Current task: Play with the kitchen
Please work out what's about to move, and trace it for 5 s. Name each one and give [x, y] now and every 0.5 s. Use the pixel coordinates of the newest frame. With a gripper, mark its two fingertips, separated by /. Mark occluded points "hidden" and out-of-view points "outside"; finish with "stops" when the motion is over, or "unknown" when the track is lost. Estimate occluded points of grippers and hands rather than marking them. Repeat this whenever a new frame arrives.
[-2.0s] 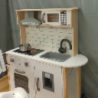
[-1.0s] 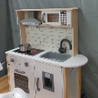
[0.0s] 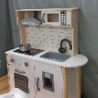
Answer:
white robot gripper: outside [0, 60]/[4, 62] [0, 61]/[5, 63] [0, 61]/[7, 64] [2, 61]/[9, 65] [6, 61]/[14, 64] [12, 62]/[20, 65] [16, 63]/[24, 65] [18, 63]/[26, 65] [20, 63]/[27, 65] [21, 63]/[29, 65]

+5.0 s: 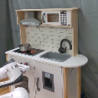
white robot gripper: [21, 63]/[29, 65] [22, 62]/[29, 64] [23, 63]/[28, 64] [24, 63]/[28, 64] [23, 63]/[28, 64] [23, 62]/[29, 64] [24, 63]/[28, 64] [25, 63]/[28, 65] [25, 62]/[28, 65] stops

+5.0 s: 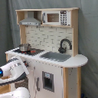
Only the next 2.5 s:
white robot gripper: [25, 62]/[28, 66] [25, 61]/[27, 66] [25, 61]/[27, 67] [25, 60]/[26, 68] [23, 58]/[25, 67] [22, 56]/[25, 67]

